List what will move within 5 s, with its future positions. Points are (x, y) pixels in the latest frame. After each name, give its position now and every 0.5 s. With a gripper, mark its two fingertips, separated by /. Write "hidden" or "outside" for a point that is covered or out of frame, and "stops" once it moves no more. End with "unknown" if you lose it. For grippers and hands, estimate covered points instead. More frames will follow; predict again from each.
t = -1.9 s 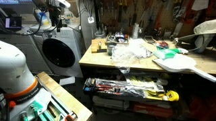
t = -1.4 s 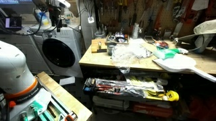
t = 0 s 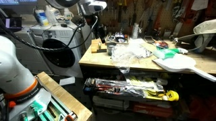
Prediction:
clear plastic bag: (129, 54) (129, 54) (129, 54) (129, 54) (129, 54) (129, 54) (129, 55) (130, 55) (132, 53) (135, 49) (140, 45)
gripper: (104, 43)/(98, 39) (104, 41)/(98, 37) (110, 46)/(104, 41) (121, 53)/(113, 48) (122, 59)/(114, 54) (126, 61)/(118, 56) (127, 61)/(119, 56) (127, 62)/(119, 57) (127, 61)/(124, 59) (129, 53)/(129, 53) (142, 35)/(141, 35)

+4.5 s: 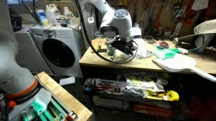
clear plastic bag: (136, 49) (140, 44) (142, 44) (141, 46) (141, 49) (141, 49) (140, 50) (140, 50) (140, 50) (140, 49) (140, 48)
gripper: (130, 52)/(130, 52) (142, 34)/(142, 34) (149, 32)/(149, 32) (144, 47)/(144, 47) (143, 47)/(143, 47) (143, 47)/(137, 46) (144, 41)/(133, 41) (141, 43)/(130, 45) (142, 41)/(130, 43) (143, 39)/(131, 42) (143, 41)/(134, 46)

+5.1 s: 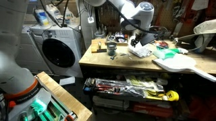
clear plastic bag: (140, 48) (139, 48) (139, 48) (139, 47) (139, 46) (142, 43) (147, 37) (152, 33) (155, 29) (159, 34) (160, 39)
gripper: (143, 42)/(135, 47) (144, 47)/(137, 52) (143, 48)/(137, 53) (142, 48)/(139, 50) (142, 47)/(142, 47) (150, 37)/(149, 37) (157, 23)/(156, 23) (159, 15)/(159, 15) (161, 12)/(160, 13) (171, 8)/(170, 8) (170, 25)/(170, 25)

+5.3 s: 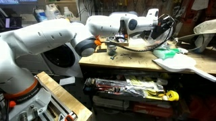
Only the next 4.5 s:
gripper: (170, 22)/(170, 22) (168, 30)/(163, 33) (169, 33)/(159, 39) (163, 34)/(152, 39) (164, 34)/(152, 37) (166, 35)/(152, 35) (160, 39)/(146, 39) (158, 40)/(144, 40) (157, 39)/(142, 39) (145, 34)/(132, 32)

